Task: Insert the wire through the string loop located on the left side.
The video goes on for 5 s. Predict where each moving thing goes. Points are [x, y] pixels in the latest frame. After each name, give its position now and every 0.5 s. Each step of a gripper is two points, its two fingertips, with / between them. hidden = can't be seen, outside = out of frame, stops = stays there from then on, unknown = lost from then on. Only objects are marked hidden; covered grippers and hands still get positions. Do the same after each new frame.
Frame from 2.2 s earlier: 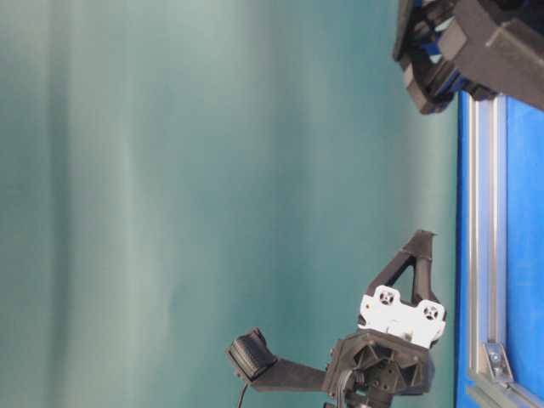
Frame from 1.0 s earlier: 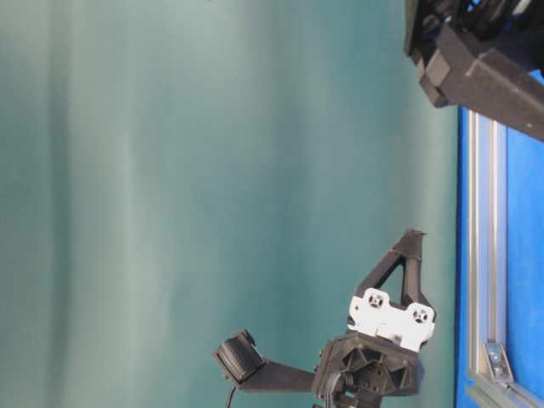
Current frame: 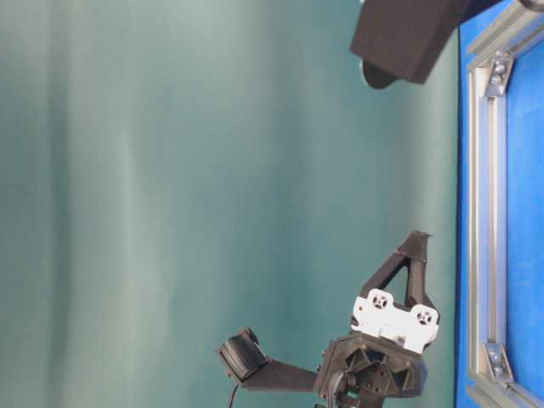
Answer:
left gripper: [422, 232]/[420, 231] [424, 233]/[422, 232] [426, 233]/[423, 232] [430, 235]/[427, 234] [431, 235]/[428, 235] [431, 235]/[428, 235] [431, 235]/[428, 235] [434, 237]/[431, 237] [434, 238]/[432, 237] stops

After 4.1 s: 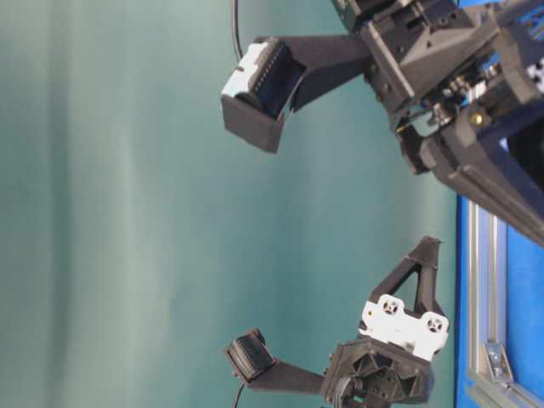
left gripper: [434, 238]/[432, 237] [436, 239]/[433, 238] [438, 240]/[435, 239] [439, 241]/[437, 241] [439, 241]/[437, 241] [439, 241]/[437, 241] [439, 241]/[437, 241] [440, 242]/[437, 241] [440, 243]/[438, 243] [444, 280]/[442, 279] [451, 347]/[449, 346]

